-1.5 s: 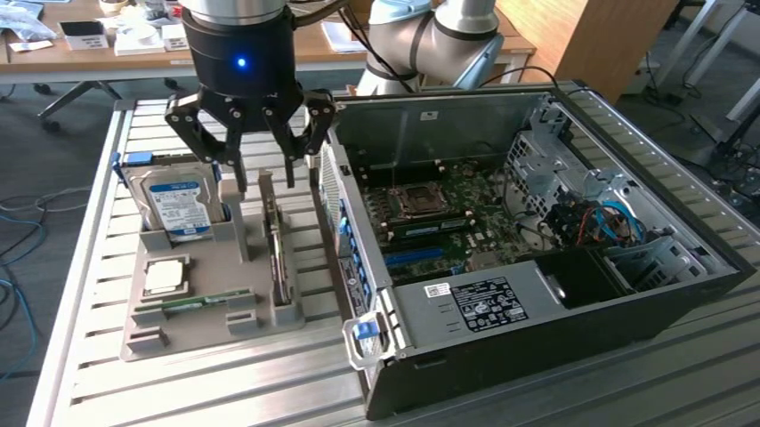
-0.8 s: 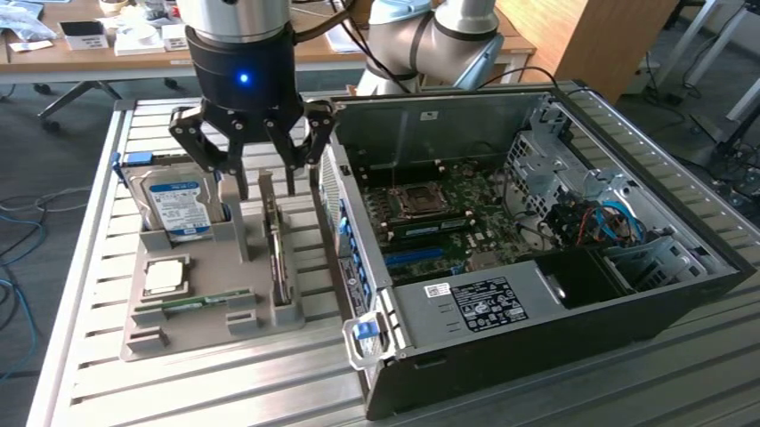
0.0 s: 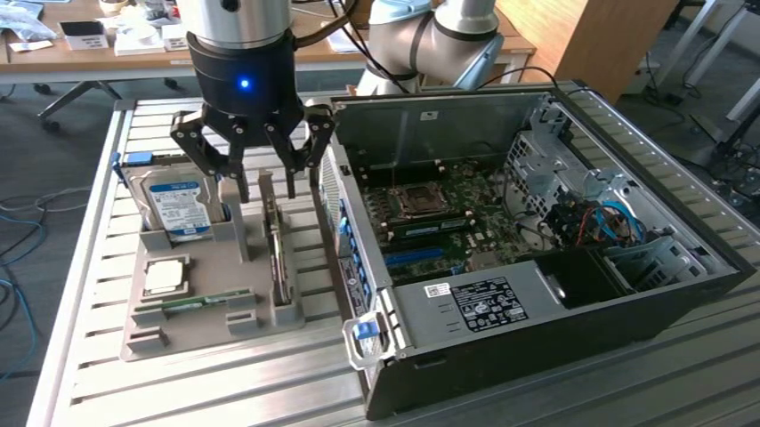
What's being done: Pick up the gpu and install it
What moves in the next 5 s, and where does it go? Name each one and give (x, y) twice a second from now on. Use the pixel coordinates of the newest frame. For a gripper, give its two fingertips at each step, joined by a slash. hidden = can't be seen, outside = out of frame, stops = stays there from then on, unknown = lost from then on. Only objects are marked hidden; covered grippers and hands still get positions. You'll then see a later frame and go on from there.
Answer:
black two-finger gripper: (245, 202)/(292, 197) (245, 204)/(292, 199) (245, 206)/(292, 201) (246, 208)/(292, 203) (246, 208)/(292, 203) (246, 209)/(292, 204) (247, 211)/(292, 207) stops

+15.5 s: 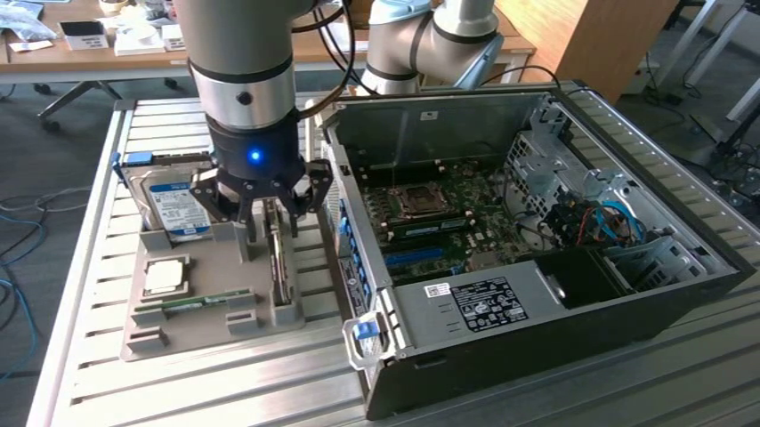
black two-finger gripper: (252, 242)/(294, 236) (252, 243)/(295, 237) (253, 243)/(296, 238) (253, 244)/(296, 238) (253, 244)/(296, 238) (253, 244)/(296, 240) (254, 248)/(296, 243) (254, 251)/(296, 246) (254, 254)/(296, 249) stops

